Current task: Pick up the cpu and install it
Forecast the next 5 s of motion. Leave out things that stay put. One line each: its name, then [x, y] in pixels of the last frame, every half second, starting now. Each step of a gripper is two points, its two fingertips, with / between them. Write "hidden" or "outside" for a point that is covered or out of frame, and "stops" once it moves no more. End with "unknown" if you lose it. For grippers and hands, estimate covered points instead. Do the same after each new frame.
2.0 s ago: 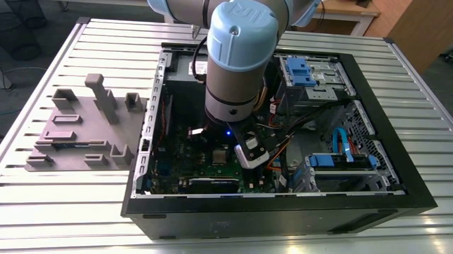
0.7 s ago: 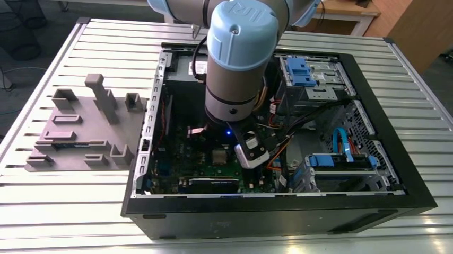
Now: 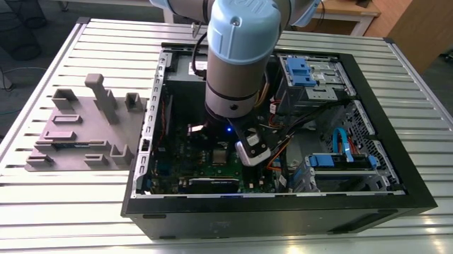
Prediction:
gripper: [231, 157]/[213, 157] [228, 156]/[217, 156] [223, 156]/[222, 156] [223, 156]/[222, 156] [223, 156]/[222, 156] [223, 156]/[222, 156] [223, 154]/[223, 154] stops

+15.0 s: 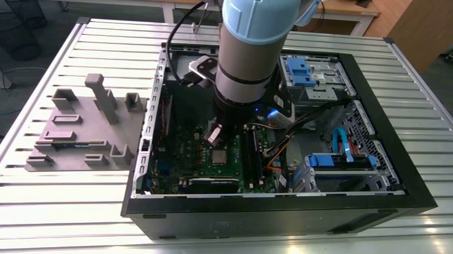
gripper: [229, 145]/[228, 145] [231, 141]/[231, 141] [231, 139]/[231, 139] [231, 139]/[231, 139] [233, 137]/[233, 137] [234, 134]/[234, 134] [235, 129]/[235, 130] [237, 128]/[237, 128] [237, 126]/[237, 126] stops

